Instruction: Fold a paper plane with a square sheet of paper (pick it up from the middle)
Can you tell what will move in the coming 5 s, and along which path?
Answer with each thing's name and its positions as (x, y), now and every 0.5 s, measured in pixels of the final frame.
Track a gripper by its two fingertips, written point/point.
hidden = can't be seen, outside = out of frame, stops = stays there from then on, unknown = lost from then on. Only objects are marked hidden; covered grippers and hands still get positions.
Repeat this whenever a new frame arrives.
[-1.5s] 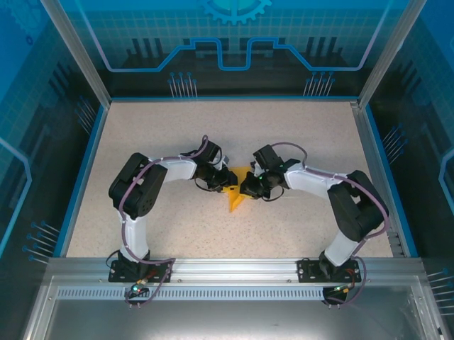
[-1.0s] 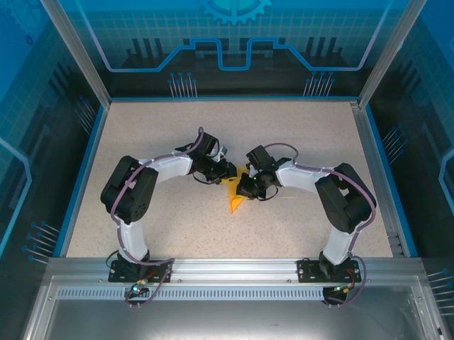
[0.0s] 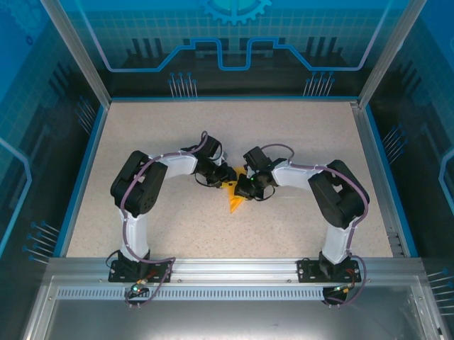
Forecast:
robot's left gripper: (231, 185)/(236, 182) (231, 184)/(236, 182) (231, 184)/(236, 182) (231, 185)/(236, 182) (231, 183)/(236, 181) (222, 170)/(227, 168) (221, 180)/(225, 177) (231, 187)/(233, 186) (232, 189)/(232, 189) stops

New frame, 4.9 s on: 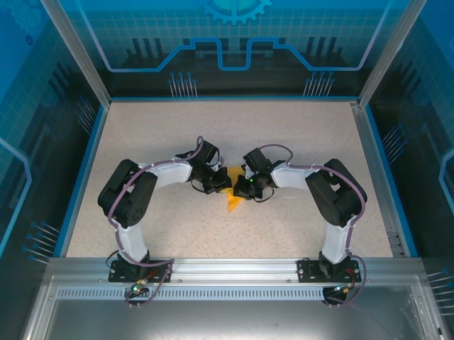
robot's right gripper: (235, 196)/(236, 196) (235, 196)/(236, 196) (238, 198)/(239, 198) (239, 196)/(240, 196) (245, 190)/(246, 191) (243, 185)/(244, 185) (251, 180)/(252, 181) (237, 201)/(238, 202) (233, 205)/(234, 205) (234, 207)/(235, 208) (233, 209)/(234, 209)

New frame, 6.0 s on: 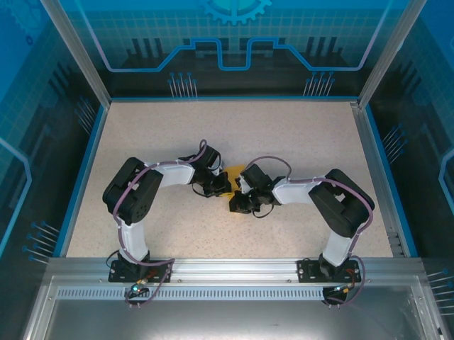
robot's left gripper: (230, 194)/(230, 194) (230, 194)/(230, 194) (230, 194)/(230, 194) (230, 194)/(230, 194) (230, 194)/(230, 194) (230, 194)/(230, 194) (230, 194)/(230, 194) (227, 194)/(227, 193) (234, 208)/(235, 208) stops
robot's right gripper: (230, 210)/(231, 210) (231, 212)/(232, 212) (232, 208)/(233, 208) (232, 207)/(233, 207) (234, 202)/(235, 202) (242, 206)/(243, 206) (235, 196)/(236, 196) (236, 196)/(237, 196) (236, 196)/(236, 196) (238, 198)/(238, 198) (238, 201)/(238, 201)

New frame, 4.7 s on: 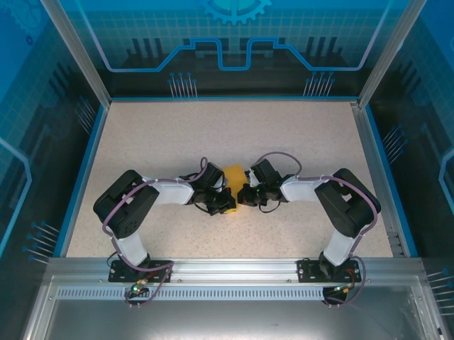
folded orange paper: (233, 184) (233, 184) (233, 184) (233, 184) (233, 184) (233, 184) (233, 184) (238, 176) (244, 169) (251, 173) (249, 182)
robot's left gripper: (235, 210)/(235, 210) (234, 209)/(234, 209) (234, 209)/(234, 209) (233, 206)/(235, 206) (234, 195)/(235, 195) (229, 196)/(229, 196) (227, 197)/(227, 197) (225, 197)/(226, 196) (214, 179)/(218, 178) (213, 178)/(221, 176) (224, 183)/(239, 186)
robot's right gripper: (238, 201)/(238, 201) (238, 199)/(238, 199) (246, 182)/(246, 182) (251, 174)/(256, 176) (246, 182)/(254, 185) (241, 185)/(247, 187) (237, 186)/(241, 187) (238, 187)/(238, 187) (251, 171)/(251, 171) (249, 174)/(249, 174) (252, 183)/(252, 183)

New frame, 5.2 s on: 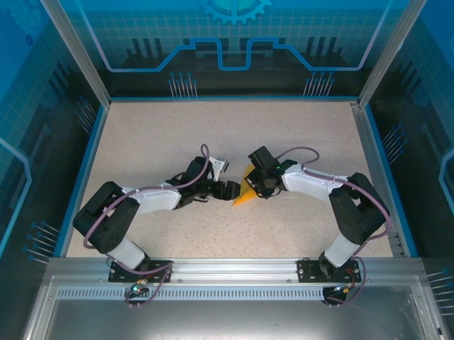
robot's left gripper: (225, 185)/(240, 189) (233, 191)/(243, 199) (236, 191)/(241, 196) (237, 195)/(239, 197) (237, 196)/(239, 197) (236, 194)/(238, 195) (236, 195)/(238, 194) (234, 197)/(237, 195) (230, 198)/(236, 196) (231, 198)/(236, 197) (234, 198)/(238, 197)
robot's right gripper: (253, 186)/(253, 186) (249, 186)/(249, 186) (247, 188)/(247, 188) (244, 178)/(253, 187) (249, 178)/(260, 186) (244, 186)/(253, 191) stops

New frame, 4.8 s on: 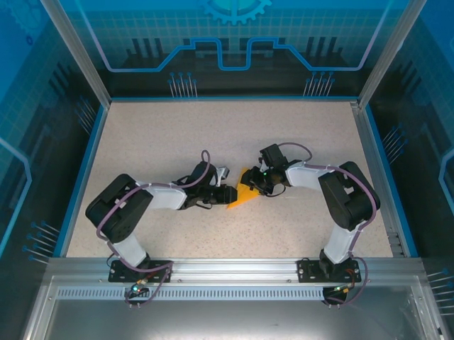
robot's left gripper: (232, 197)/(237, 197) (235, 198)/(236, 198) (232, 197)/(236, 197) (235, 193)/(239, 192) (240, 194)/(243, 193) (238, 195)/(241, 195) (238, 196)/(239, 195) (237, 193)/(239, 192) (234, 187)/(237, 186) (238, 192)/(241, 191) (239, 193)/(241, 193)

